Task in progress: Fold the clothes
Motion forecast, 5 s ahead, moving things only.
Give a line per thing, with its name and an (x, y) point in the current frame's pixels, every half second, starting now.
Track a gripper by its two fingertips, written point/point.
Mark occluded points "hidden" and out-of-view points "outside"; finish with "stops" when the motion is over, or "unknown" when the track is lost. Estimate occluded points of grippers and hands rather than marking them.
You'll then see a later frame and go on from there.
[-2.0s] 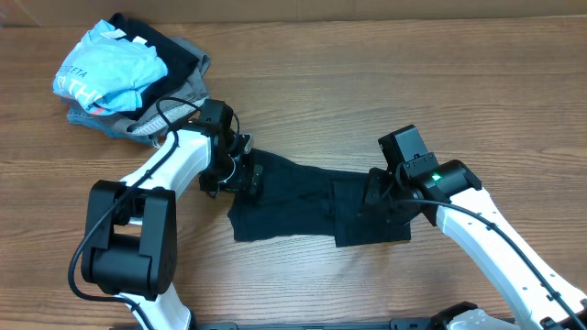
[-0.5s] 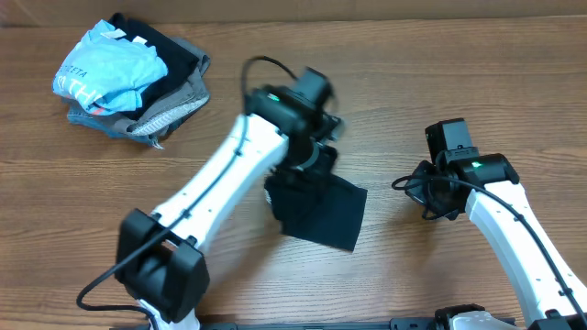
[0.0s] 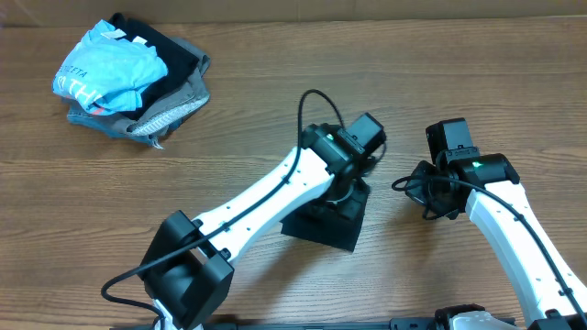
black Nike garment: (327, 207) (319, 204) (319, 204) (324, 204) (328, 205) (331, 207) (344, 213) (346, 212) (346, 212) (346, 212) (350, 207)
robot's left gripper: (330, 206)/(347, 214) (271, 174)/(291, 178) (271, 173)/(295, 179) (272, 188)/(296, 193) (274, 197)/(296, 203) (271, 196)/(295, 202) (268, 191)/(296, 198) (281, 190)/(308, 197) stops
robot's right gripper: (418, 194)/(422, 197) (378, 183)/(393, 188) (358, 199)/(359, 199) (394, 203)/(415, 211) (330, 219)/(354, 221) (366, 243)/(366, 243) (377, 225)/(395, 230) (373, 173)/(389, 179) (400, 164)/(400, 164) (375, 168)/(392, 173) (389, 159)/(391, 159)

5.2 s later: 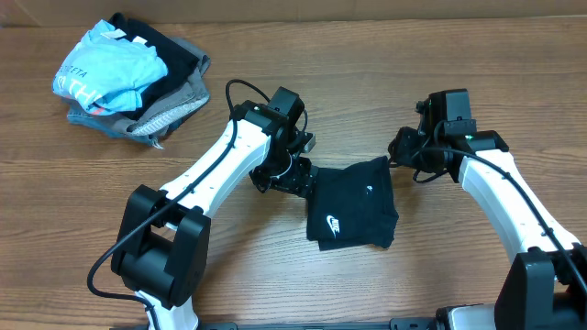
black Nike garment: (352, 204) (352, 204) (352, 204) (353, 204) (324, 187) (209, 99) (126, 65) (97, 87) (91, 95) (95, 96) (103, 92)
robot's left gripper: (281, 188)/(311, 195) (291, 179)/(324, 185) (301, 192)/(333, 192) (327, 198)/(351, 195) (327, 204)/(328, 204) (201, 55)/(203, 55) (85, 61)/(99, 42) (64, 109)/(82, 72) (42, 89)/(71, 55) (104, 99)/(115, 92) (139, 84)/(167, 74)
robot's right gripper: (391, 149)/(405, 153) (377, 206)/(380, 207) (378, 213)/(382, 215) (378, 212)/(382, 214) (385, 218)/(389, 221) (387, 185)/(404, 196) (387, 187)/(404, 198) stops

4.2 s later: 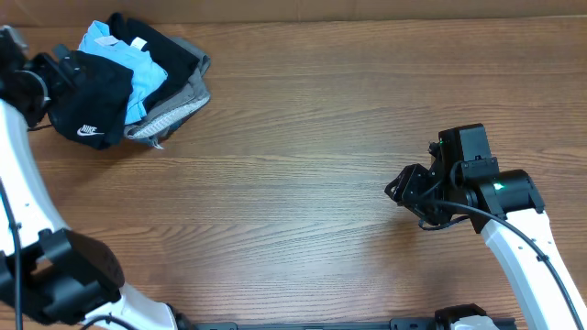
black Nike garment: (90, 99) (98, 94) (107, 90) (105, 89) stops
robot's left gripper: (54, 101)/(90, 69) (125, 89)/(139, 81) (130, 84)/(164, 72) (94, 67)/(147, 53) (74, 127)/(154, 120) (82, 135)/(159, 128) (82, 135)/(159, 128) (82, 134)/(160, 127) (82, 134)/(160, 127) stops
robot's right gripper: (388, 192)/(405, 203) (387, 189)/(406, 201) (387, 193)/(407, 205) (394, 182)/(414, 191) (434, 184)/(484, 175) (430, 188)/(480, 180) (443, 147)/(505, 138) (400, 196)/(448, 182) (392, 198)/(438, 183) stops

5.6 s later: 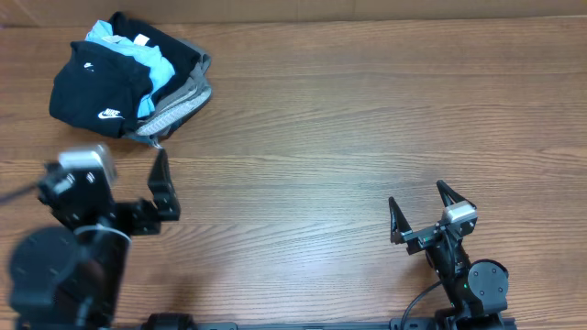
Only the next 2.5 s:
robot's left gripper: (93, 156)/(163, 152) (134, 190)/(189, 187) (153, 196)/(201, 193) stops

